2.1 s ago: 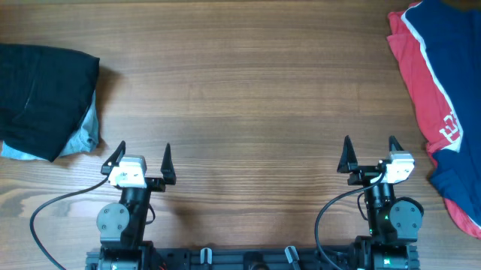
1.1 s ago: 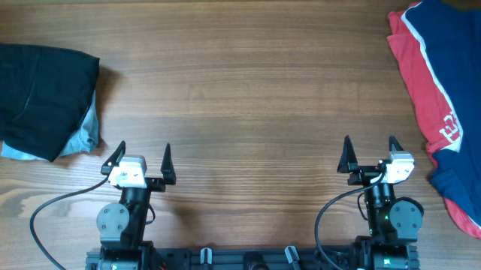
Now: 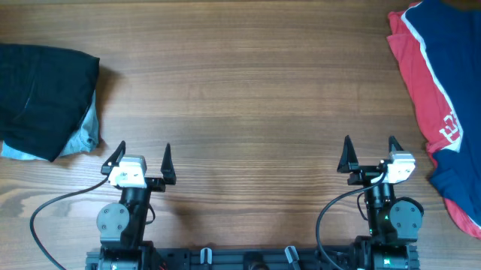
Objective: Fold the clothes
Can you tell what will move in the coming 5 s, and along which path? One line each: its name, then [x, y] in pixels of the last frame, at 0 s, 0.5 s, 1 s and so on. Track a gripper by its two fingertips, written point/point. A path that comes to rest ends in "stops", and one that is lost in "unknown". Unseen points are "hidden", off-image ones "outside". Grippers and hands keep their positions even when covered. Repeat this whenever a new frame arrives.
blue polo shirt: [460, 92] [460, 92] [460, 92] [460, 92] [460, 92] [458, 91] [446, 90] [434, 89] [385, 99] [366, 109] [365, 110]
red and white shirt: [446, 101] [446, 101] [446, 101] [446, 101] [446, 101] [446, 101] [446, 101] [446, 101] [432, 118] [425, 124] [425, 124]
robot's left gripper: [125, 142]/[167, 145] [135, 146]/[172, 147] [142, 142]/[177, 140] [150, 139]/[184, 135] [152, 131]/[184, 125] [152, 130]/[185, 124] [152, 130]/[185, 124] [152, 131]/[185, 124] [152, 135]/[185, 128] [158, 135]/[190, 129] [230, 145]/[260, 142]
robot's right gripper: [348, 137]/[388, 137] [344, 141]/[382, 143] [352, 126]/[392, 133] [385, 107]/[420, 128] [447, 140]/[471, 168] [437, 153]/[456, 174] [446, 165]/[446, 165] [399, 111]/[399, 111] [267, 128]/[267, 127] [302, 96]/[342, 101] [373, 115]/[412, 135]

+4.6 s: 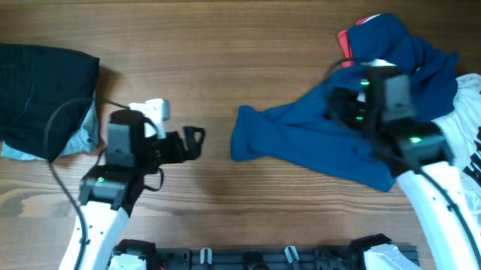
blue polo shirt: [365, 110] [365, 110] [365, 110] [361, 107] [314, 103] [253, 104] [253, 104] [252, 104] [251, 104] [245, 104] [232, 103]
red and white shirt: [425, 124] [425, 124] [425, 124] [425, 124] [425, 122] [425, 120] [425, 120] [430, 118] [444, 115] [452, 113] [452, 115]
robot's left gripper: [170, 134]/[203, 131] [242, 149]/[271, 144] [266, 154]/[294, 146] [280, 151]/[280, 151] [180, 103]/[180, 103] [185, 135]/[212, 117] [257, 146]/[280, 143] [256, 151]/[280, 147] [252, 158]/[280, 153] [215, 169]/[242, 153] [160, 152]/[177, 125]
robot's right gripper: [331, 98]/[372, 109] [373, 115]/[412, 136] [373, 119]/[412, 140] [372, 123]/[411, 143] [373, 117]/[412, 137] [369, 103]/[405, 122] [373, 97]/[373, 97] [387, 85]/[387, 85] [441, 97]/[456, 113] [368, 78]/[395, 91] [358, 105]/[387, 119]

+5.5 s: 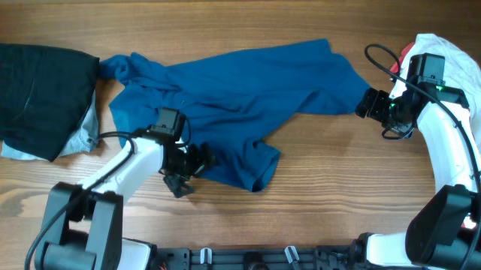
blue polo shirt: [225, 104] [225, 104] [225, 104] [225, 104] [225, 105] [225, 110] [226, 115] [223, 119] [222, 121] stops
robot's left gripper: [196, 189]/[221, 166] [202, 180]/[222, 158] [191, 171]/[205, 156] [189, 176]/[205, 160] [198, 177]/[207, 170] [185, 189]/[185, 189] [151, 173]/[151, 173] [142, 179]/[142, 179] [139, 184]/[139, 184] [139, 183]/[139, 183] [142, 177]/[142, 177]
robot's right gripper: [357, 110]/[387, 124] [357, 111]/[387, 125] [356, 112]/[387, 126] [356, 113]/[387, 126] [356, 113]/[386, 127] [357, 114]/[386, 127] [351, 120]/[376, 132] [344, 118]/[366, 132] [347, 105]/[361, 114] [349, 117]/[356, 122] [355, 133]/[355, 133]

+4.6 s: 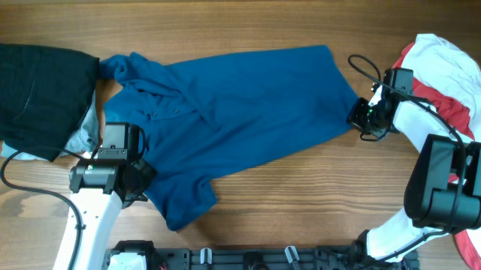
blue polo shirt: [222, 121] [221, 124] [237, 97] [254, 70] [271, 27] [250, 61] [250, 92] [255, 109] [256, 113] [255, 105] [254, 104]
robot's left gripper: [139, 183]/[139, 183] [140, 168]/[140, 168] [90, 127]/[90, 127] [98, 61]/[98, 61] outside [143, 73]/[143, 73] [153, 130]/[153, 130] [153, 183]/[153, 183] [136, 177]/[136, 177] [138, 130]/[138, 130] [142, 110]/[142, 110]
robot's right gripper: [351, 124]/[352, 124] [364, 123]/[364, 123] [462, 108]/[462, 108] [425, 54]/[426, 54] outside [398, 82]/[398, 82] [390, 124]/[390, 124] [402, 162]/[403, 162] [411, 164]/[411, 164] [408, 140]/[408, 140] [386, 127]/[386, 127]

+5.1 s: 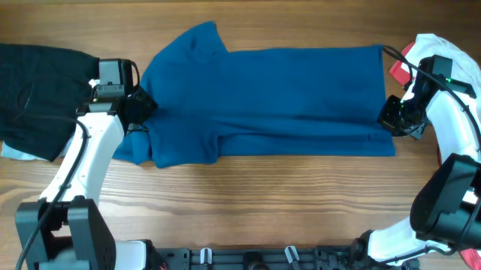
blue polo shirt: [254, 103] [254, 105] [254, 105] [255, 102] [255, 102] [255, 103] [255, 102] [255, 102] [255, 102] [253, 103] [238, 110]
robot's left gripper: [142, 109]/[142, 109] [142, 141]/[157, 129] [156, 159]/[171, 149] [175, 150]/[175, 150] [168, 123]/[168, 123] [179, 140]/[181, 139] [169, 93]/[169, 93] [144, 154]/[156, 145] [150, 154]/[152, 152] [140, 169]/[143, 165] [108, 176]/[109, 174]
robot's right gripper: [385, 127]/[385, 127] [378, 120]/[389, 126] [374, 127]/[385, 134] [374, 128]/[385, 135] [374, 128]/[385, 135] [373, 129]/[385, 135] [373, 129]/[385, 136] [374, 129]/[385, 136] [374, 129]/[385, 136] [374, 129]/[385, 136] [370, 130]/[381, 136]

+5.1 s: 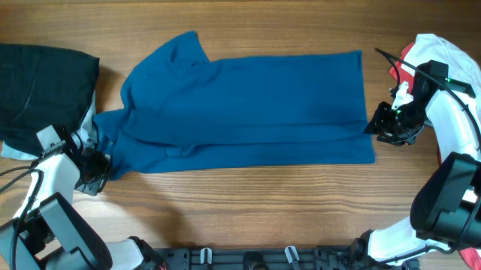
blue polo shirt: [234, 112] [234, 112] [234, 112] [234, 112] [234, 112] [262, 121] [271, 126] stops
robot's left gripper: [108, 176]/[109, 174] [108, 177]/[109, 174] [108, 177]/[109, 174] [108, 177]/[109, 174] [108, 180]/[111, 175] [128, 174]/[132, 169] [122, 165]/[137, 147] [167, 142]/[185, 131] [233, 147]/[253, 156] [232, 154]/[238, 157] [233, 143]/[234, 144]
robot's right gripper: [366, 132]/[377, 138] [359, 137]/[372, 144] [365, 131]/[368, 133] [357, 136]/[368, 143] [362, 153]/[363, 153] [395, 167]/[395, 167] [405, 165]/[405, 167] [401, 148]/[410, 160] [388, 144]/[402, 159] [389, 147]/[401, 160] [378, 160]/[388, 171]

